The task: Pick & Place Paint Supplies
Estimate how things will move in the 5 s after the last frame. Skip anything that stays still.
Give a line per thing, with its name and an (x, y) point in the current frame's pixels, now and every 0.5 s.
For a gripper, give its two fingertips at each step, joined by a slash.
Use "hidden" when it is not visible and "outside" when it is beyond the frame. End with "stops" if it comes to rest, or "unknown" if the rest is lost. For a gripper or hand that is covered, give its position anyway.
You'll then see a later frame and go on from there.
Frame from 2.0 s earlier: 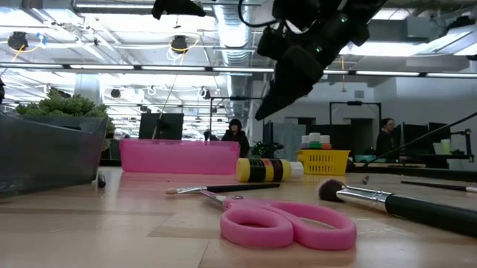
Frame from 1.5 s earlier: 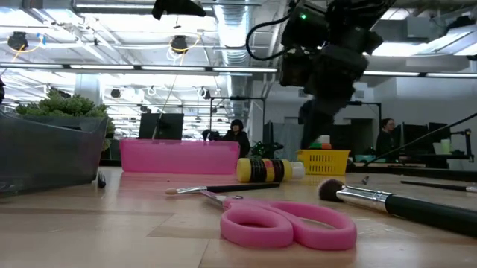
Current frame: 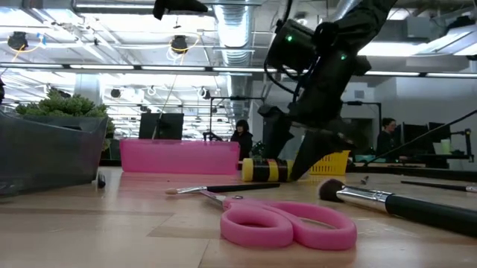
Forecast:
yellow paint bottle: (274, 170) (274, 170) (267, 143) (259, 54) (254, 1) hidden hidden (214, 2) stops
robot's left gripper: (208, 10)/outside (208, 11)/outside (206, 15)/outside (211, 10)/outside outside outside outside (231, 9)/outside (224, 8)/outside stops
robot's right gripper: (269, 169)/(293, 181) (270, 177)/(288, 186) (256, 139)/(271, 151) (274, 1)/(274, 25) outside outside outside outside/(238, 1) outside/(241, 2) outside outside

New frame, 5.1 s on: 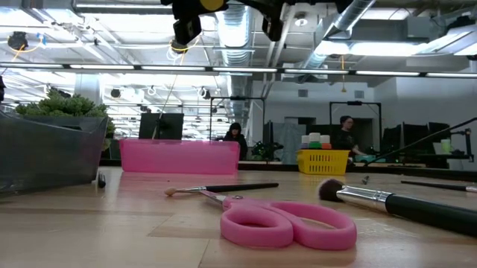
yellow paint bottle: (214, 0) (214, 0) (239, 21) (312, 87) (337, 108) (337, 131) (334, 138) (332, 145) (330, 150) stops
robot's left gripper: (225, 7)/outside (225, 12)/outside (192, 22)/outside (195, 20)/outside (204, 15)/outside (204, 16)/outside (206, 12)/outside stops
robot's right gripper: outside outside (243, 9)/(244, 22) (320, 76)/(326, 81) (332, 98)/(338, 100) (330, 116)/(336, 117) (326, 121)/(332, 122) (324, 132)/(329, 132) (323, 136)/(328, 137) (323, 139)/(328, 140) (320, 138)/(331, 141)

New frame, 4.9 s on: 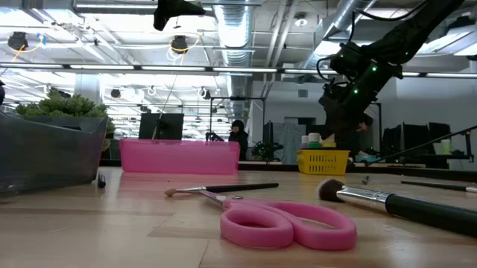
robot's right gripper: (321, 139)/(330, 140) (321, 124)/(334, 129) (347, 92)/(362, 105) (355, 80)/(372, 100) (425, 82)/(458, 106) outside outside outside outside outside outside

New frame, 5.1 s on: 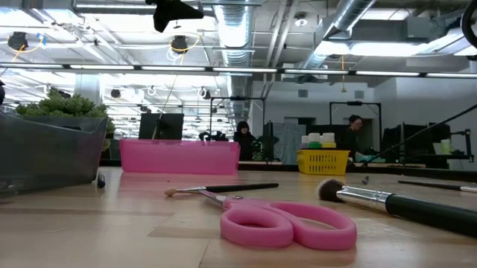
green-handled scissors: hidden hidden hidden (461, 114) (411, 105) (305, 79) (262, 54) (253, 42) (249, 37) (248, 39) (245, 42)
thin black eyebrow brush: (441, 186) (441, 186) (419, 185) stops
robot's left gripper: (203, 17)/outside (203, 17)/outside (203, 17)/outside (203, 17)/outside (202, 10)/outside (193, 24)/(197, 5) (219, 46)/(228, 29) (235, 41)/(245, 26) (237, 38)/(246, 22) (240, 30)/(241, 27) (239, 31)/(239, 31)
robot's right gripper: outside outside outside outside (419, 109)/(419, 109) (300, 79)/(300, 79) (260, 55)/(260, 55) (252, 44)/(252, 44) (249, 40)/(249, 40) (250, 41)/(250, 41) (245, 35)/(248, 39)

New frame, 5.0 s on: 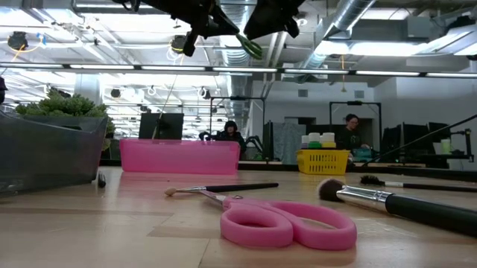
green-handled scissors: (245, 42) (223, 66) (189, 53) hidden hidden (7, 73) (2, 96) (3, 132) (3, 182) stops
robot's left gripper: (239, 31)/(239, 31) (221, 59)/(222, 59) (197, 61)/(197, 61) outside (60, 21)/(60, 21) (43, 86)/(43, 86) (28, 106)/(28, 105) (28, 108)/(32, 104) (24, 112)/(36, 99) (37, 79)/(47, 60) outside
robot's right gripper: (245, 35)/(248, 39) (254, 37)/(260, 45) (263, 52)/(269, 57) (266, 58)/(271, 62) stops

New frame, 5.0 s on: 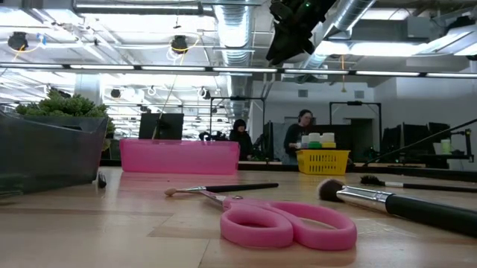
translucent gray bin: (48, 153) (48, 153) (48, 153) (48, 153) (48, 153) (48, 153) (48, 153) (48, 152) (48, 152) (47, 147) (40, 127)
robot's right gripper: (268, 60)/(273, 64) (271, 62)/(275, 66) (278, 57)/(282, 62) (285, 55)/(288, 61) (286, 56)/(289, 62) (287, 58)/(291, 63) stops

